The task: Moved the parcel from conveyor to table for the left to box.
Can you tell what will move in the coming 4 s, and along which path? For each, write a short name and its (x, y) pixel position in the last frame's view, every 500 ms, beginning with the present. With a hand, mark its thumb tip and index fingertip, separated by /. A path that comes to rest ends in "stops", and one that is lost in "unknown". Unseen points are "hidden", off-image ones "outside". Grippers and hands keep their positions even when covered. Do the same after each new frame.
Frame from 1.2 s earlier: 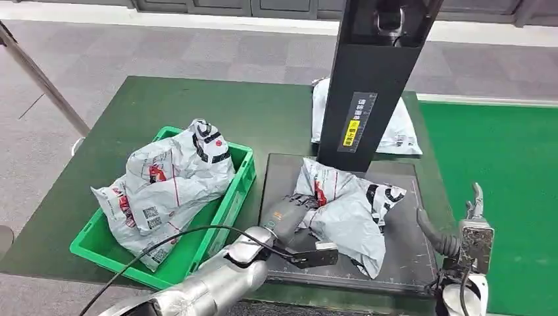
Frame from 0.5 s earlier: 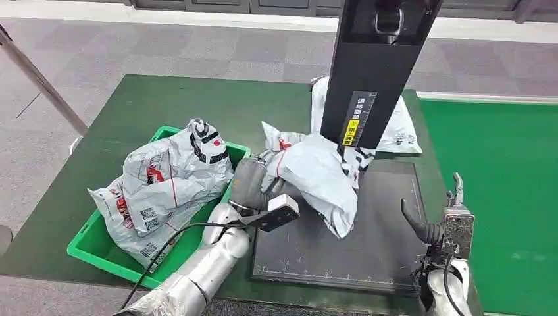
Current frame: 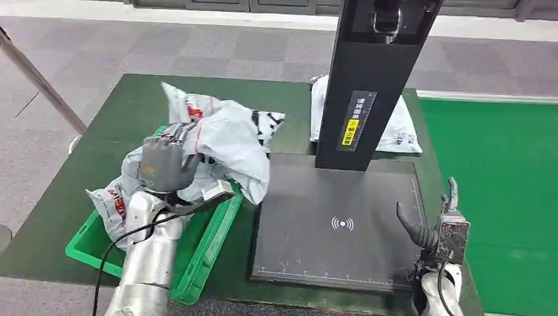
white printed plastic parcel: (225, 141) (133, 161) (144, 169) (152, 175) (154, 178) stops
left robot hand: (203, 155)/(194, 125) (114, 177)/(95, 161) (138, 210)/(119, 170) (157, 234)/(137, 183) (167, 232)/(134, 175) (180, 187)/(129, 134) (219, 151)/(169, 101) (294, 183)/(263, 125) (325, 209)/(301, 149)
right robot hand: (398, 203)/(452, 178) (405, 208)/(458, 184) (408, 210)/(461, 185) (411, 209)/(463, 184) (412, 207)/(462, 180) (400, 201)/(450, 173) (382, 192)/(431, 162) (366, 187)/(413, 159) (355, 190)/(402, 164)

